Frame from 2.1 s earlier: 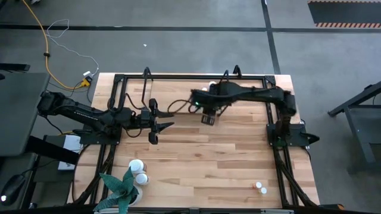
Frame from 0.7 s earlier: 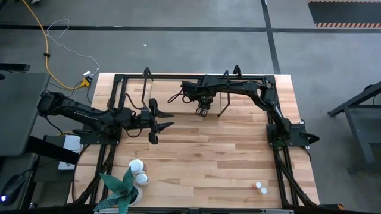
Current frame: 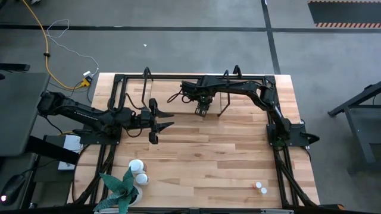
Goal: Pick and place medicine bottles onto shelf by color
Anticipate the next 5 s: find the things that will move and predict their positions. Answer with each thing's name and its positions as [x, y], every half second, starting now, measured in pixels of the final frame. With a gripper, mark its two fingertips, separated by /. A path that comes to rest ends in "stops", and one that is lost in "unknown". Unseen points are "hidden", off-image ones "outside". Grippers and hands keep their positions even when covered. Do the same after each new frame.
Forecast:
robot's right gripper: [205, 107]/[207, 103] [205, 108]/[207, 101] [207, 108]/[208, 102] [202, 103]/[204, 96] [207, 106]/[209, 99] [237, 139]/[240, 132] [260, 178]/[267, 172] [257, 187]/[262, 181] stops

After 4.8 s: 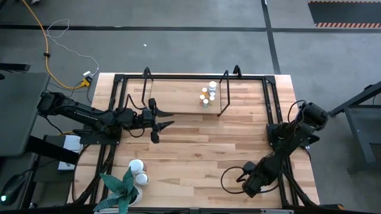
robot's right gripper: [257, 189]/[262, 183] [258, 188]/[261, 185] [244, 182]/[246, 179] [213, 155]/[213, 152] [212, 113]/[214, 110] [215, 109]/[217, 106] [213, 108]/[216, 105] [210, 111]/[213, 108] [211, 109]/[214, 106] [210, 108]/[214, 103] [213, 109]/[216, 103]

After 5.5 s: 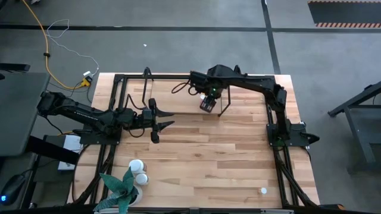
robot's right gripper: [211, 104]/[214, 98] [219, 130]/[221, 122] [234, 141]/[237, 135] [263, 174]/[270, 170] [263, 191]/[270, 187] [261, 193]/[268, 190] [261, 191]/[268, 188] [262, 191]/[268, 189] [263, 191]/[267, 189] [252, 186]/[255, 184] [219, 161]/[220, 158]

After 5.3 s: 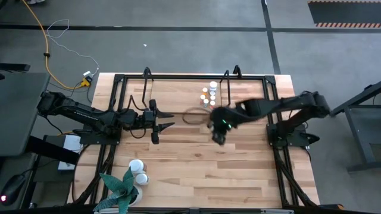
robot's right gripper: [212, 133]/[214, 129] [198, 101]/[200, 98] [200, 95]/[202, 92] [203, 96]/[205, 93] [203, 96]/[205, 93] [203, 95]/[206, 93] [205, 98]/[208, 95] stops

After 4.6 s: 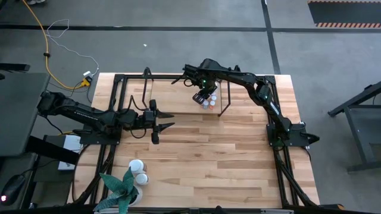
robot's left gripper: [175, 116]/[175, 123] [175, 116]/[175, 123] [175, 116]/[175, 123] [175, 117]/[175, 123] [175, 117]/[175, 123] [175, 116]/[175, 122] [174, 116]/[175, 122] [175, 117]/[175, 125] [174, 115]/[175, 129] [146, 135]/[153, 146] [135, 155]/[142, 167]
robot's right gripper: [207, 99]/[210, 96] [206, 100]/[210, 95] [204, 96]/[208, 91] [205, 108]/[207, 102] [211, 132]/[211, 124] [209, 130]/[208, 122] [208, 128]/[208, 120] stops

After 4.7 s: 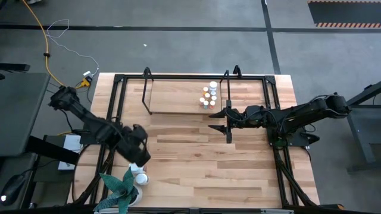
large white medicine bottle: [138, 167] [138, 167] [138, 167] [138, 167] [139, 166] hidden hidden hidden [174, 110] [169, 93] [167, 91]
robot's left gripper: [141, 144]/[149, 155] [133, 158]/[140, 170] [132, 159]/[139, 172] [133, 160]/[139, 172] [135, 160]/[140, 169] [138, 158]/[142, 167] [143, 154]/[147, 163] [160, 137]/[163, 146] [172, 99]/[177, 106] [168, 83]/[173, 91] [165, 80]/[170, 87]

